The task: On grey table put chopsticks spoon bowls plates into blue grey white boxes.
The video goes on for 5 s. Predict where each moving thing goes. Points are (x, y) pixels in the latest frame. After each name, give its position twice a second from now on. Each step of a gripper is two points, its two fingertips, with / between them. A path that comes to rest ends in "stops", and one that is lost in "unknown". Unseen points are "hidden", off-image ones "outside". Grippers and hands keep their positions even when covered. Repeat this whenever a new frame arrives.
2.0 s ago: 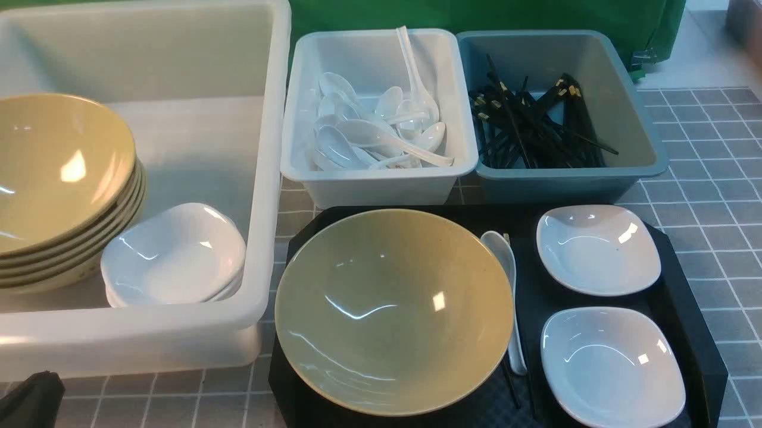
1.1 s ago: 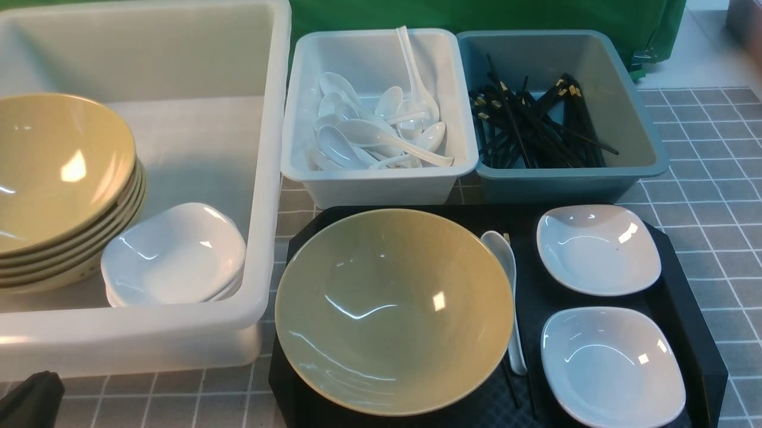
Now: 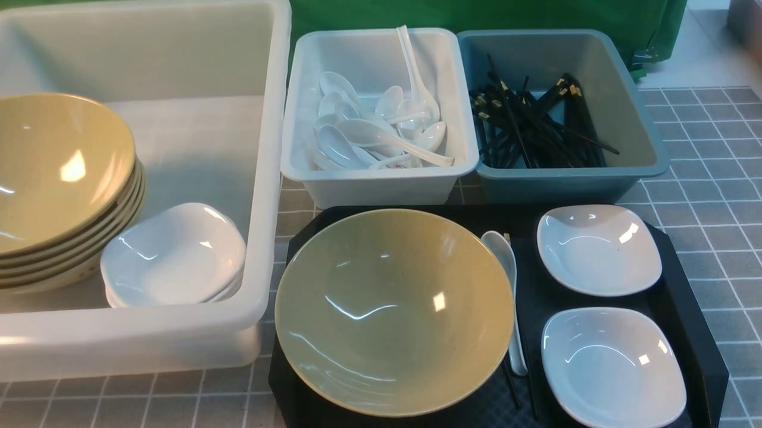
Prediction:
large beige bowl: (394, 311) (394, 311) (394, 311) (394, 311) (399, 313) (413, 321) (261, 243) (83, 151) (19, 144) (24, 164) (24, 164)
robot's left gripper: outside outside (282, 144)/(282, 144) (348, 186)/(362, 202) (344, 237)/(369, 267) (357, 245)/(369, 261) (342, 123)/(343, 124) outside outside outside (37, 130)/(42, 131)
robot's right gripper: outside outside outside (758, 367)/(761, 366) (758, 366)/(761, 364) (755, 361)/(760, 359) (755, 361)/(760, 359) (755, 360)/(760, 358) (749, 364)/(754, 362) (728, 382)/(745, 375) (645, 374)/(690, 365)

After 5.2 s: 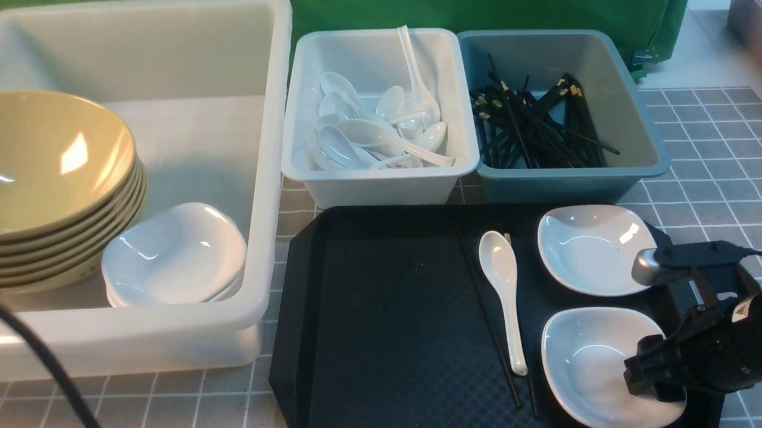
small white square dish: (613, 367) (402, 290) (190, 214) (167, 245) (170, 253) stops
small white square dish: (599, 250) (599, 250) (599, 250) (599, 250) (599, 250) (593, 255) (577, 269) (567, 276) (570, 261) (479, 251) (322, 252)
white soup spoon: (505, 295) (504, 293) (504, 290) (504, 290) (504, 290) (502, 291) (498, 292) (497, 292) (491, 288) stops
black chopstick: (488, 319) (488, 319) (488, 319) (488, 319) (488, 319) (488, 319) (488, 319) (488, 319) (475, 320) (466, 321) (466, 321)
robot's right gripper: (634, 381)/(678, 375) (628, 293)/(633, 292) (250, 154)/(255, 150) (198, 207)/(220, 187) (513, 107)/(546, 83) (617, 251)/(657, 245) (577, 267)/(613, 265) (570, 256)/(607, 254) (590, 281)/(606, 279) (482, 97)/(487, 95) (199, 183)/(208, 178)

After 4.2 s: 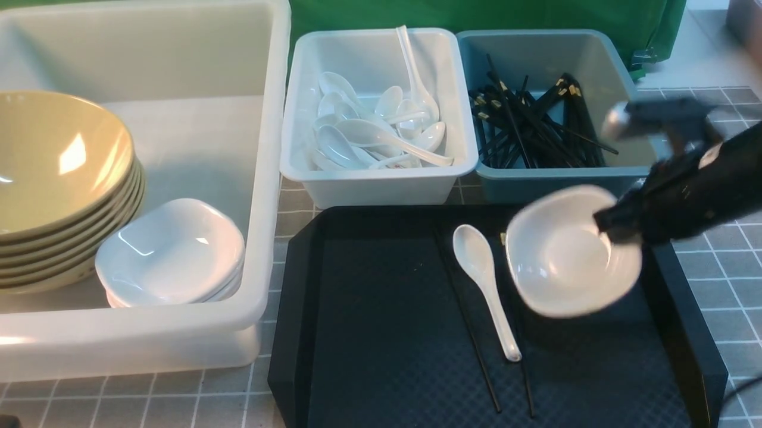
small white square dish: (573, 251) (416, 251) (259, 252) (166, 252) stops
white soup spoon: (487, 285) (487, 285) (487, 285) (486, 282) (482, 275) (479, 260) (431, 197) (383, 133) (380, 136) stops
black chopstick: (517, 325) (517, 325) (517, 325) (526, 325) (550, 325) (571, 326) (571, 326) (571, 326) (571, 324) (572, 282) (575, 72)
black chopstick: (466, 321) (466, 321) (466, 321) (461, 323) (448, 327) (437, 331) stops
robot's right gripper: (610, 235)/(615, 235) (331, 123)/(336, 120) (189, 201)/(215, 186) (469, 247)/(499, 223) (481, 317)/(506, 300) (494, 275)/(501, 270) (415, 62)/(423, 59) (427, 108)/(461, 94) (544, 301)/(583, 289) (567, 316)/(570, 314) (562, 24)/(568, 21)

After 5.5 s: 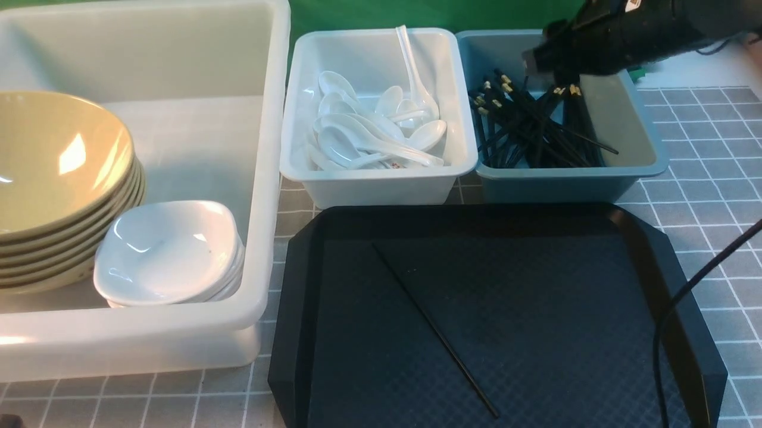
black chopstick: (437, 331) (437, 331) (442, 306) (523, 75) (550, 59) (559, 109) (562, 128) stops
robot's left gripper: outside outside outside outside outside outside outside outside outside outside (15, 371)/(15, 371)
robot's right gripper: (531, 70)/(563, 61) (421, 321)/(445, 295) (437, 330)/(440, 326) outside outside outside (716, 358)/(720, 356) outside outside stops

